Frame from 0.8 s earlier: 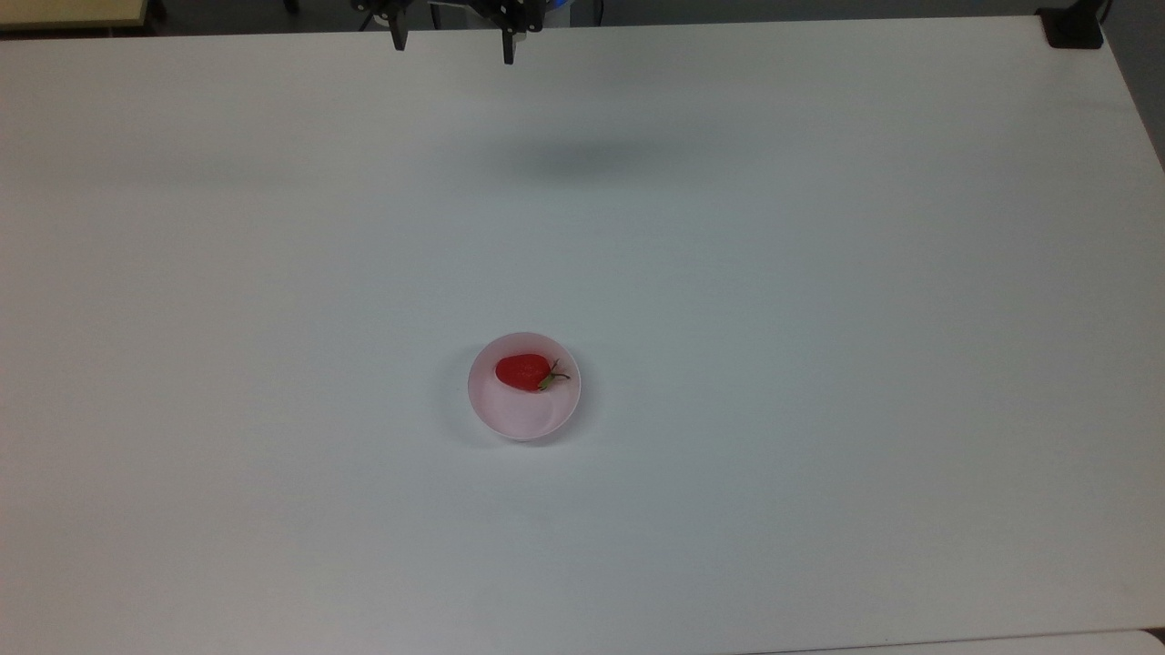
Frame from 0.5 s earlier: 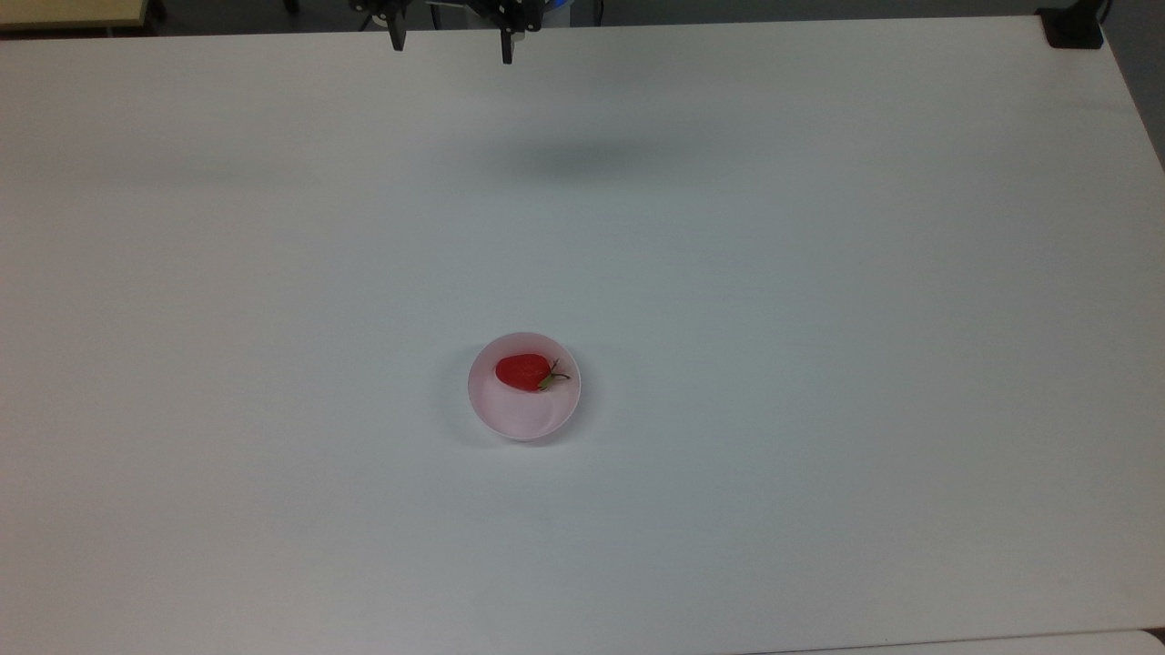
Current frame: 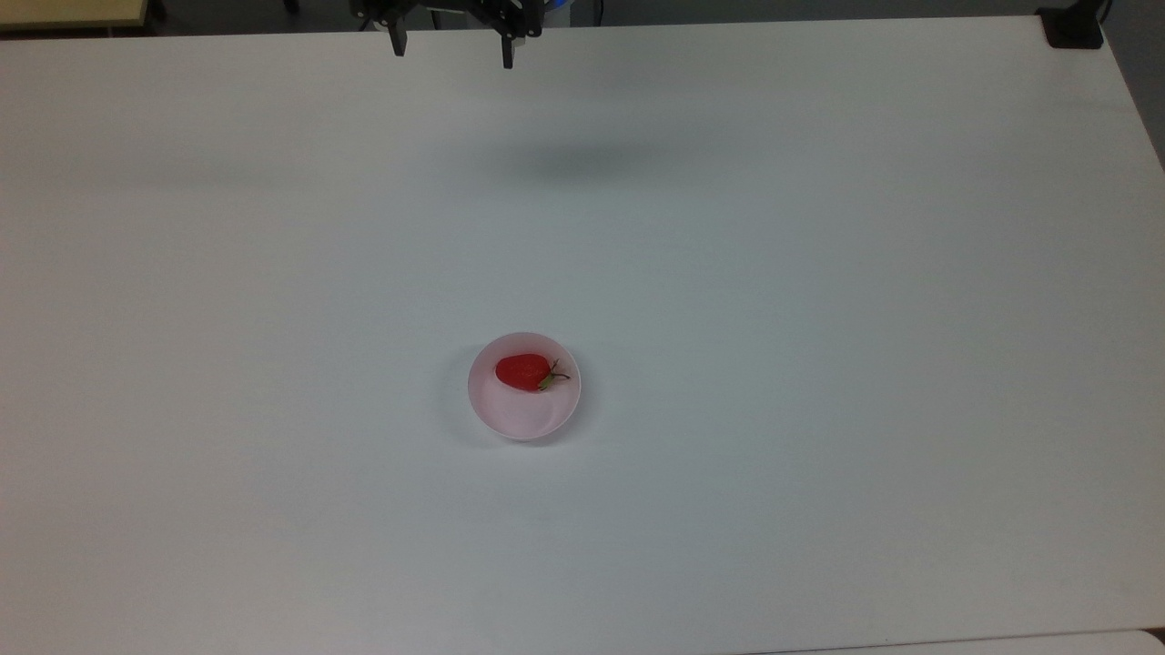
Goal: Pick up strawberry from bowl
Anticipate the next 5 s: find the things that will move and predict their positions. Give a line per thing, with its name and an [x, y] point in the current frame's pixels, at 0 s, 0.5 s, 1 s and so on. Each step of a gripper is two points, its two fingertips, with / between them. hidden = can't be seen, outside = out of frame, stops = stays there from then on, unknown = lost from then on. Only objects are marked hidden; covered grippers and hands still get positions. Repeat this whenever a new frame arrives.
red strawberry: [528, 373] [528, 373] [528, 373] [528, 373] [528, 373] [528, 373] [528, 373] [529, 376] [528, 380] [522, 367] [480, 329]
gripper: [406, 50]/[504, 61] [405, 78]/[503, 90] [427, 153]/[513, 185] [484, 246]/[535, 301] [534, 340]/[557, 384] [534, 361]/[552, 401] [528, 357]/[550, 404] [523, 359]/[544, 406] [521, 367]/[540, 405] [520, 367]/[539, 398] [487, 317]/[514, 345]

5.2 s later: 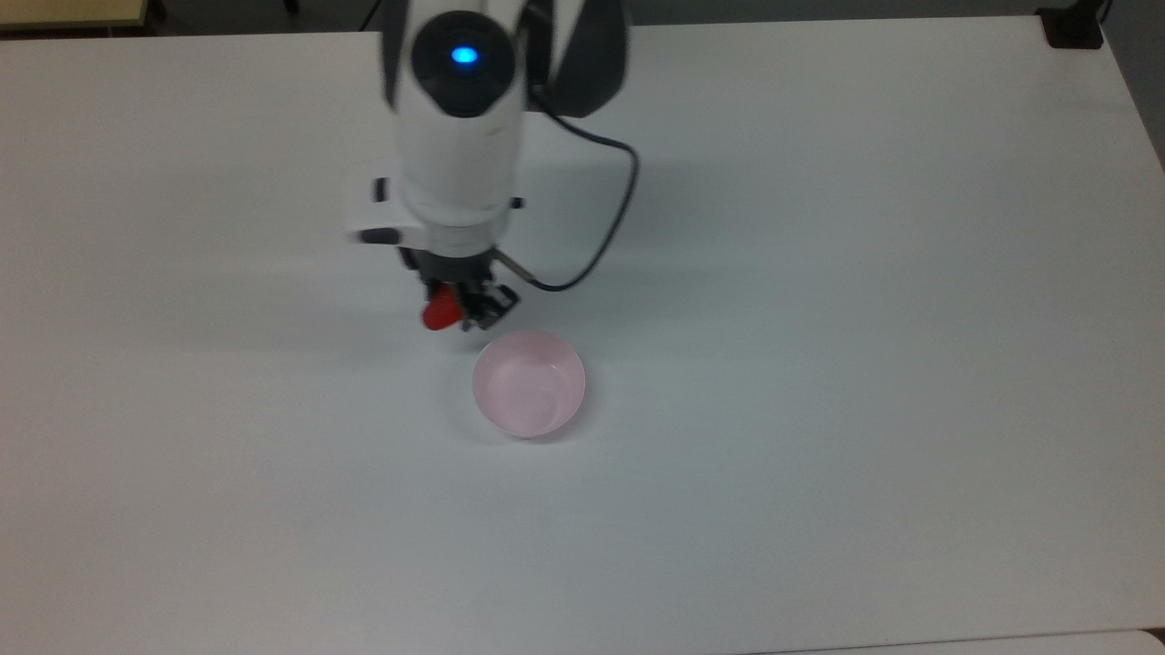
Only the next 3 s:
red strawberry: [448, 306] [295, 299] [245, 313] stops
gripper: [433, 298]/[464, 324] [282, 294]/[317, 311] [237, 308]/[270, 325] [217, 296]/[284, 330] [289, 252]/[371, 281] [394, 138]/[489, 159] unknown

